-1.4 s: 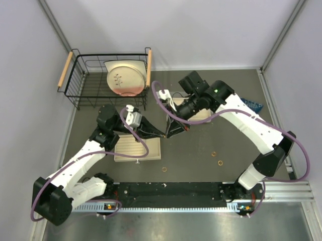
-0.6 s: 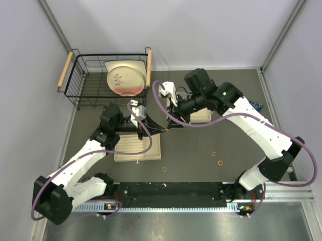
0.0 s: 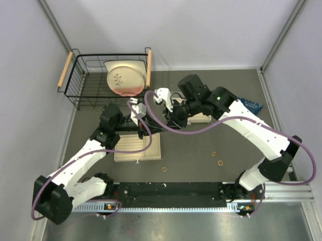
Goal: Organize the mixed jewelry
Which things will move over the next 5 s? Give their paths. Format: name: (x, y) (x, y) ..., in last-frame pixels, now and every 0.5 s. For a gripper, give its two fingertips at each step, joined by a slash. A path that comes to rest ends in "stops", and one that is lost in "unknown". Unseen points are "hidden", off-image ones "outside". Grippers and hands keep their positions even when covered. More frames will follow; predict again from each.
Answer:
beige jewelry tray: (137, 148) (137, 148) (137, 148) (137, 148) (137, 148) (141, 148) (149, 148) (157, 148) stops
robot's left gripper: (166, 129)/(166, 129) (165, 126)/(165, 128) (137, 107)/(142, 114) (110, 119)/(118, 123) (102, 133)/(108, 138) (110, 141)/(114, 146) (123, 140)/(126, 146) (133, 139)/(136, 144) (120, 122)/(125, 127) (104, 112)/(113, 116) (104, 113)/(113, 116)
robot's right gripper: (166, 129)/(166, 126) (165, 127)/(165, 126) (166, 121)/(166, 121) (159, 120)/(159, 120) (161, 123)/(161, 123) (162, 119)/(162, 119) (165, 120)/(165, 120) (173, 118)/(173, 117) (175, 118)/(175, 118) (164, 136)/(164, 136) (162, 140)/(162, 139)

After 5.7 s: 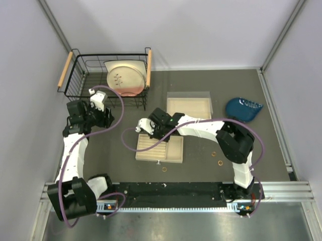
gold ring: (214, 154) (214, 154) (214, 154) hidden hidden hidden hidden hidden hidden hidden (176, 138)
robot's left gripper: (105, 115)/(114, 118) (106, 115)/(114, 119) (107, 115)/(115, 119) (113, 115)/(120, 120) (115, 116)/(123, 120) (116, 116)/(123, 120) (116, 116)/(123, 120) (116, 116)/(123, 120) (116, 116)/(123, 120) (131, 118)/(136, 125) (161, 125)/(162, 137)
robot's right gripper: (161, 139)/(161, 139) (160, 140)/(160, 139) (160, 137)/(162, 129) (197, 141)/(200, 134) (215, 156)/(217, 149) (213, 156)/(214, 151) (212, 155)/(213, 151) (213, 157)/(214, 154) (213, 156)/(213, 155) (201, 142)/(201, 142) (179, 136)/(179, 136)

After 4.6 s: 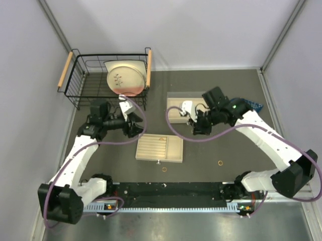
gold ring: hidden (176, 138) (174, 139) (175, 138) (175, 137) (175, 134) (176, 132) hidden hidden hidden hidden
robot's left gripper: (143, 120)/(146, 129) (165, 123)/(165, 137) (174, 129)/(172, 139) (175, 133)/(174, 139) (175, 137)/(175, 137) (175, 135)/(175, 135) (175, 131)/(175, 131) (175, 129)/(175, 129) (173, 124)/(173, 128) (144, 109)/(149, 117) (106, 107)/(114, 110)
robot's right gripper: (193, 133)/(193, 133) (177, 138)/(177, 138) (175, 139)/(175, 139) (175, 139)/(175, 139) (176, 138)/(176, 138) (176, 139)/(176, 134) (177, 131)/(178, 125) (176, 129)/(176, 127) (176, 128)/(176, 128) (175, 128)/(175, 128) (159, 139)/(159, 138)

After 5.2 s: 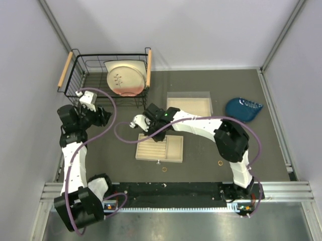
robot's left gripper: (103, 110)/(111, 112) (101, 110)/(109, 112) (100, 110)/(108, 112) (100, 110)/(108, 112) (100, 110)/(108, 112) (101, 110)/(109, 113) (102, 111)/(109, 113) (105, 108)/(112, 110) (108, 104)/(114, 105) stops
robot's right gripper: (156, 140)/(156, 140) (151, 138)/(151, 138) (151, 138)/(151, 138) (151, 138)/(151, 138) (151, 139)/(151, 139) (151, 140)/(151, 137) (152, 138)/(153, 134) (165, 143)/(166, 139) (173, 171)/(172, 168) (167, 170)/(165, 167) (167, 172)/(165, 169)

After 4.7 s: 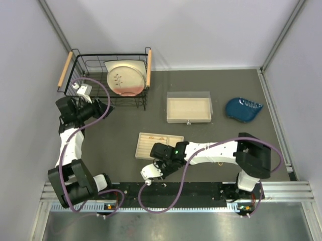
robot's left gripper: (109, 105)/(115, 107) (109, 105)/(115, 107) (109, 106)/(115, 107) (110, 107)/(116, 109) (133, 114)/(136, 120) (149, 125)/(149, 135) (156, 132)/(154, 142) (157, 137)/(155, 142) (157, 137)/(155, 142) (156, 139)/(156, 139) (157, 136)/(157, 136)
robot's right gripper: (167, 171)/(165, 168) (167, 173)/(165, 170) (167, 172)/(165, 171) (165, 172)/(165, 172) (155, 159)/(155, 159) (157, 143)/(157, 143) (155, 142)/(155, 142) (156, 140)/(156, 140) (156, 139)/(156, 139) (156, 139)/(156, 139) (158, 136)/(157, 133)

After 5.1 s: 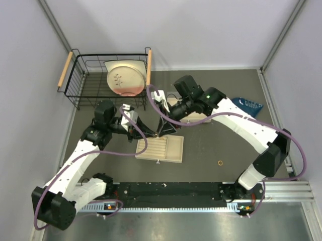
gold ring: (156, 135) (157, 130) (157, 129) (160, 124) hidden hidden hidden hidden hidden hidden hidden
robot's left gripper: (157, 135)/(157, 135) (158, 130)/(158, 130) (158, 129)/(158, 129) (146, 117)/(148, 124) (119, 107)/(123, 111) (108, 107)/(113, 109) (106, 108)/(110, 110) (104, 108)/(108, 110) stops
robot's right gripper: (158, 135)/(158, 132) (158, 131)/(158, 128) (158, 128)/(158, 128) (161, 123)/(161, 123) (155, 136)/(155, 136) (154, 142)/(154, 142) (150, 140)/(150, 140) (149, 141)/(149, 141) (150, 141)/(150, 141) stops

